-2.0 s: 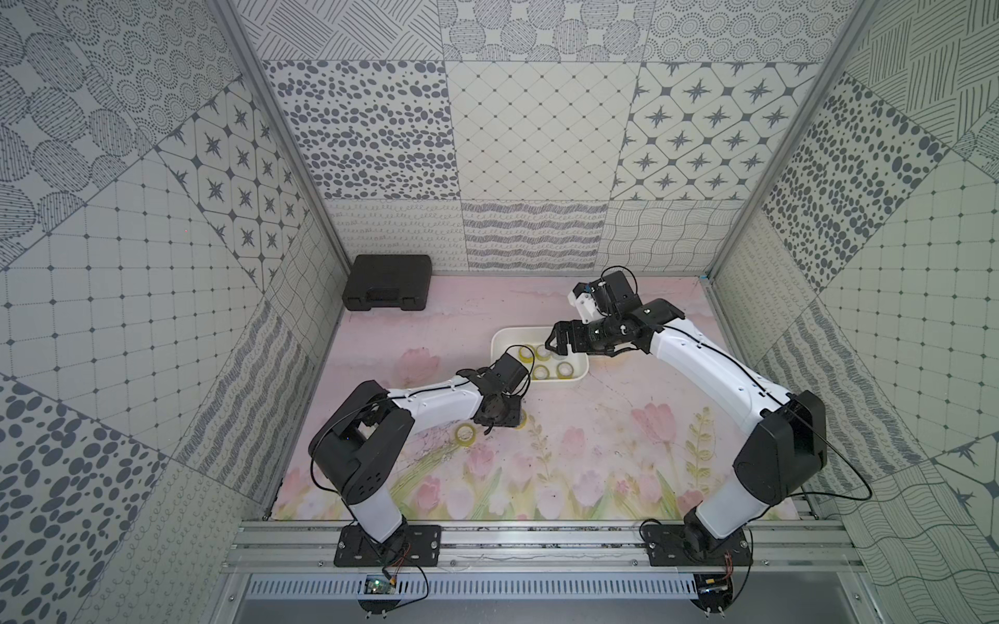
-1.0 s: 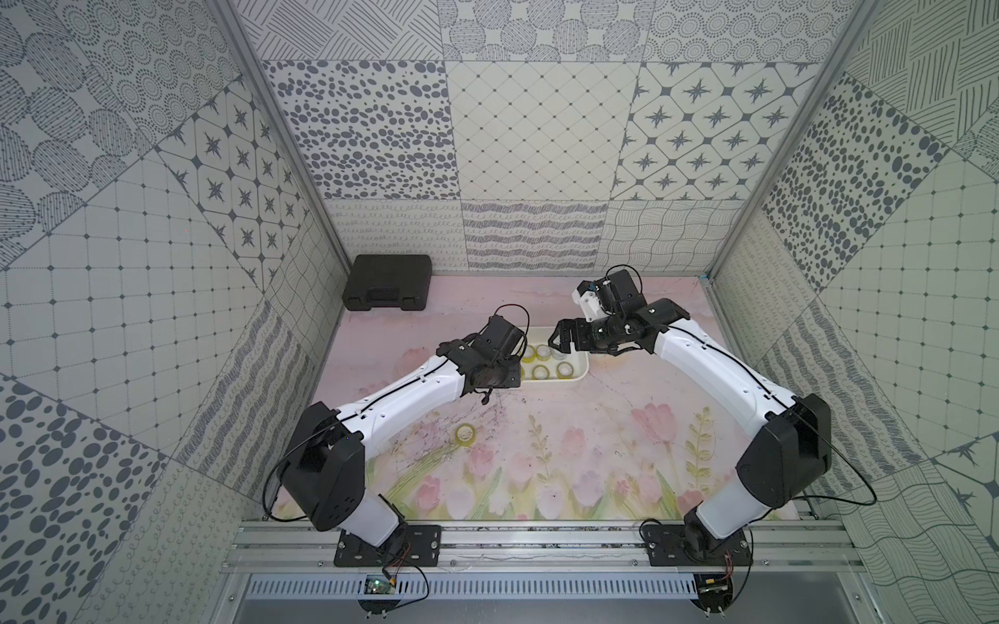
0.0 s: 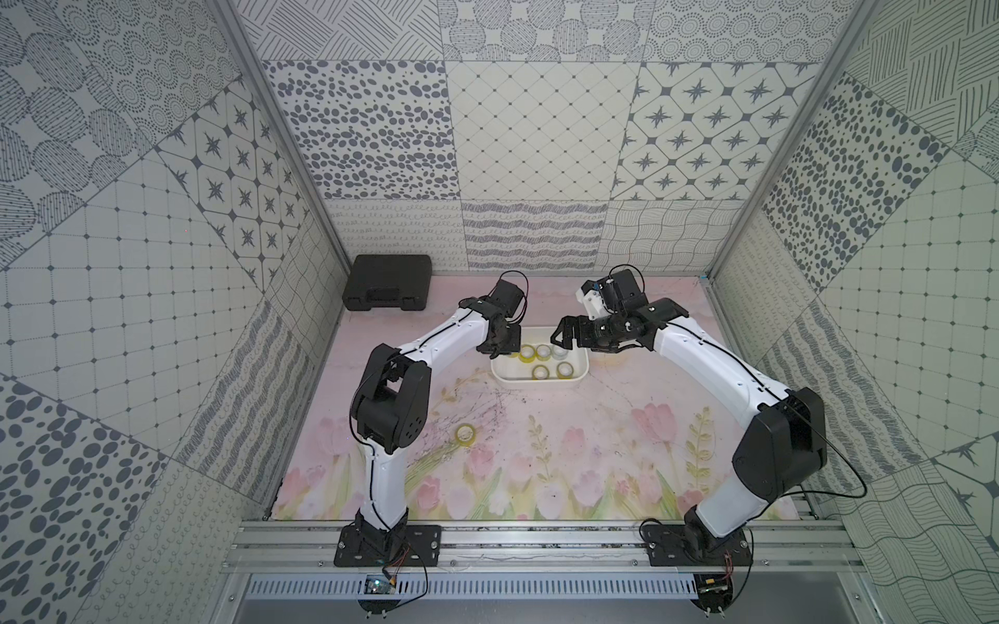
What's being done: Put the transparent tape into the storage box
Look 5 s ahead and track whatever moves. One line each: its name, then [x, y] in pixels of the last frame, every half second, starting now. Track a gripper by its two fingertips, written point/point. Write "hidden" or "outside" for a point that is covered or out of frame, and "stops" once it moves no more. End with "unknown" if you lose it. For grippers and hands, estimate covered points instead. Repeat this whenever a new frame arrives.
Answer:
robot's left gripper: [505, 345]/[508, 345] [503, 344]/[506, 344] [501, 346]/[503, 347] [493, 349]/[511, 353] [492, 343]/[511, 347] [480, 338]/[503, 340] [452, 400]/[481, 395] [443, 443]/[470, 433] [451, 435]/[470, 426] stops
robot's right gripper: [552, 340]/[583, 343] [552, 342]/[582, 347] [552, 341]/[583, 346] [551, 341]/[582, 346] [551, 339]/[581, 344] [550, 337]/[579, 342] [540, 349]/[570, 350] [528, 386]/[557, 381] stops

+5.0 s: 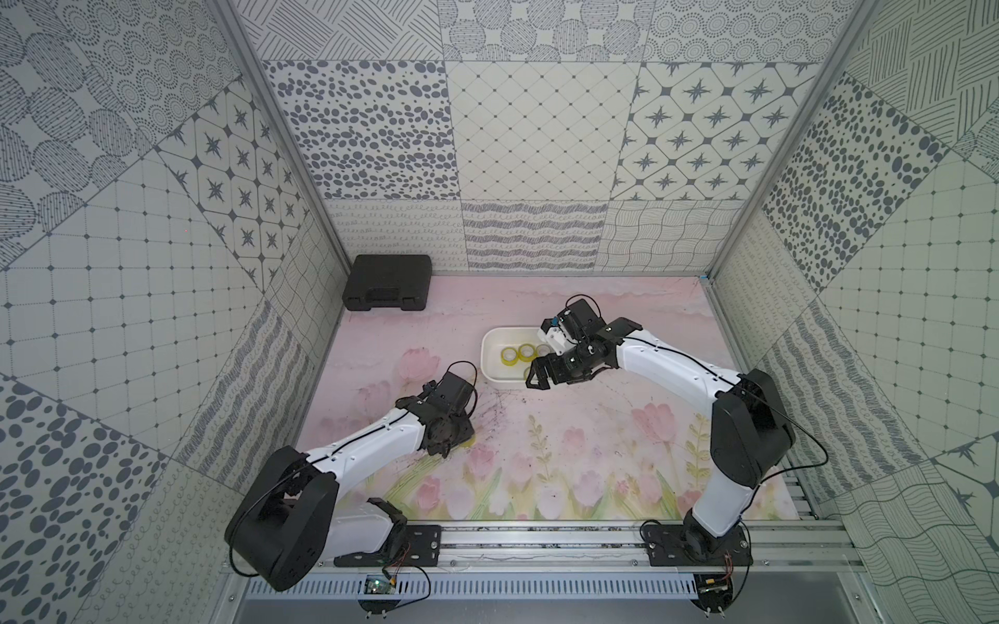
yellowish transparent tape roll: [465, 434] hidden hidden hidden hidden hidden hidden hidden [506, 373] stops
robot's left gripper: [454, 434]/[466, 428] [451, 441]/[467, 433] [458, 433]/[461, 432] [477, 374]/[480, 373] [497, 358]/[500, 358] [499, 369]/[502, 369] [501, 371]/[504, 371] [501, 371]/[504, 372] [496, 371]/[509, 373] [495, 359]/[509, 361] [477, 349]/[511, 350]
robot's right gripper: [527, 385]/[556, 380] [527, 385]/[556, 380] [527, 385]/[557, 380] [535, 363]/[566, 360] [550, 345]/[581, 346] [554, 343]/[584, 346] [553, 343]/[584, 346] [553, 340]/[583, 343] [553, 340]/[583, 343] [549, 339]/[580, 342] [556, 331]/[587, 333]

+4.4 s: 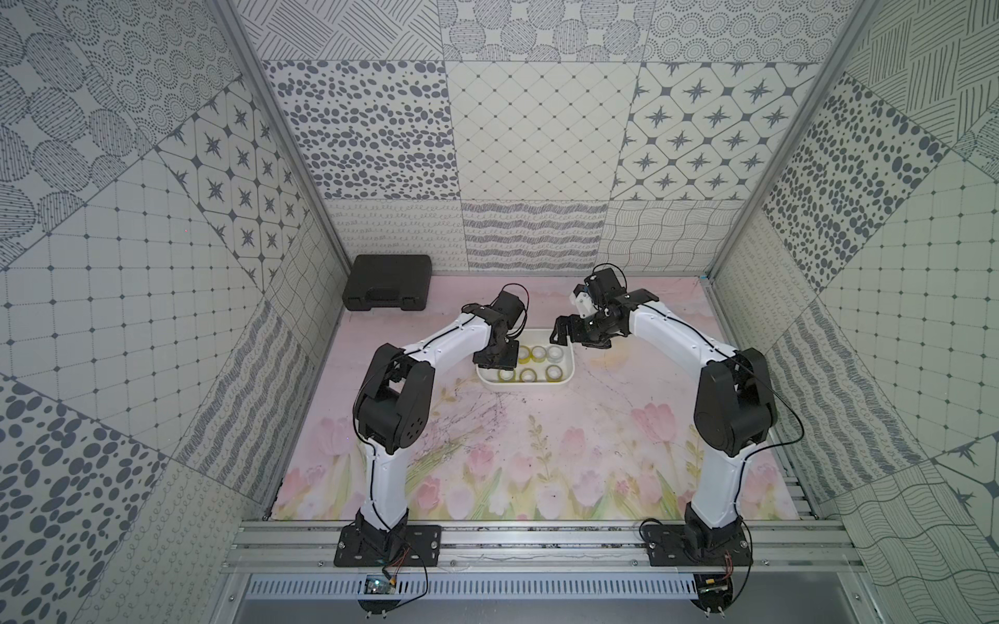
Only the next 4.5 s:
robot's left gripper: [496, 362]/[510, 363] [482, 350]/[511, 351] [461, 352]/[499, 352] [442, 361]/[481, 360] [428, 369]/[466, 369] [405, 368]/[443, 364] [394, 371]/[432, 367] [400, 375]/[436, 371] [406, 365]/[441, 362] [407, 365]/[442, 363]
robot's right gripper: [550, 341]/[580, 343] [553, 335]/[584, 337] [575, 327]/[610, 327] [597, 329]/[633, 329] [635, 335]/[672, 342] [661, 352]/[698, 362] [642, 355]/[677, 359] stops

